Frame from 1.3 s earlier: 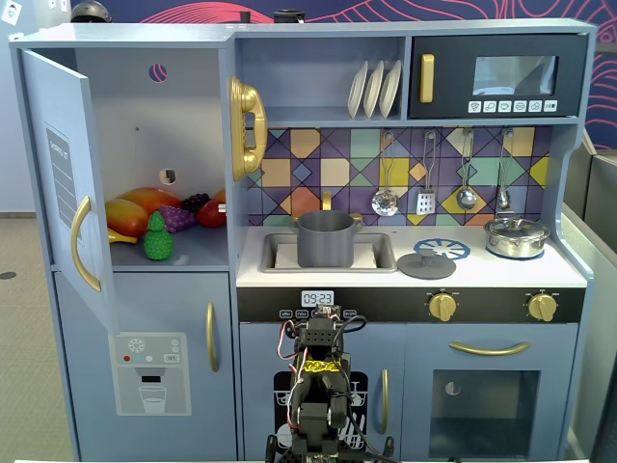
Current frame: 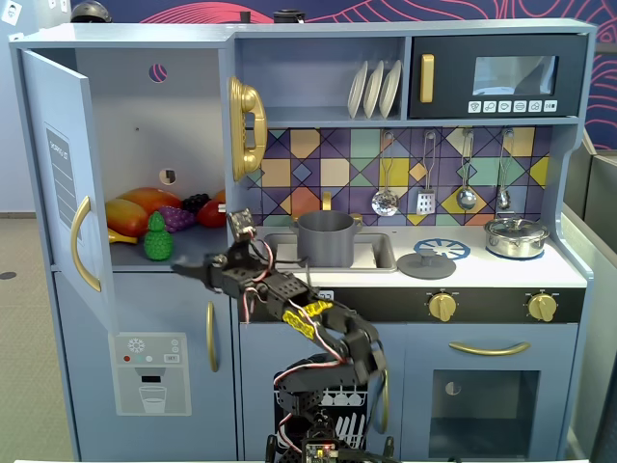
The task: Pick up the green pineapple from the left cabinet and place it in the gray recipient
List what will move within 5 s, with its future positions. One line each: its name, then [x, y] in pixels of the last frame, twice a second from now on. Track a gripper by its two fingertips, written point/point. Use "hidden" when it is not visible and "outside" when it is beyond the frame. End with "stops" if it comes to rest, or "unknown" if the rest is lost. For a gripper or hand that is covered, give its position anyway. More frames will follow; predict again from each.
green toy pineapple: [158, 238] [158, 238] [158, 238] [157, 238] [156, 237] [180, 220] [219, 192] [277, 180] [316, 182] [318, 191] hidden
black robot gripper: [172, 267]/[179, 261] [154, 251]/[193, 236] [141, 252]/[181, 235] [139, 250]/[176, 237] [138, 248]/[171, 239] [159, 227]/[192, 221] [195, 194]/[230, 190] [258, 182]/[289, 180] [301, 184]/[329, 184] [304, 195]/[337, 195] [305, 196]/[350, 196]

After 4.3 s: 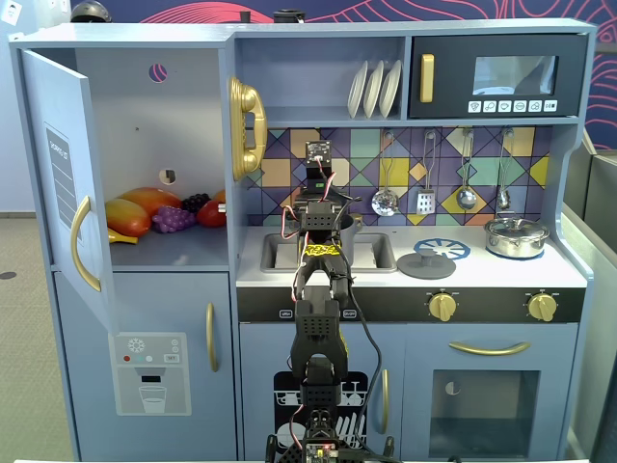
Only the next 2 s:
black robot gripper: [304, 195]/[332, 195] [305, 195]/[345, 195] [308, 221]/[342, 221] [314, 283]/[325, 283] [317, 319]/[325, 319]

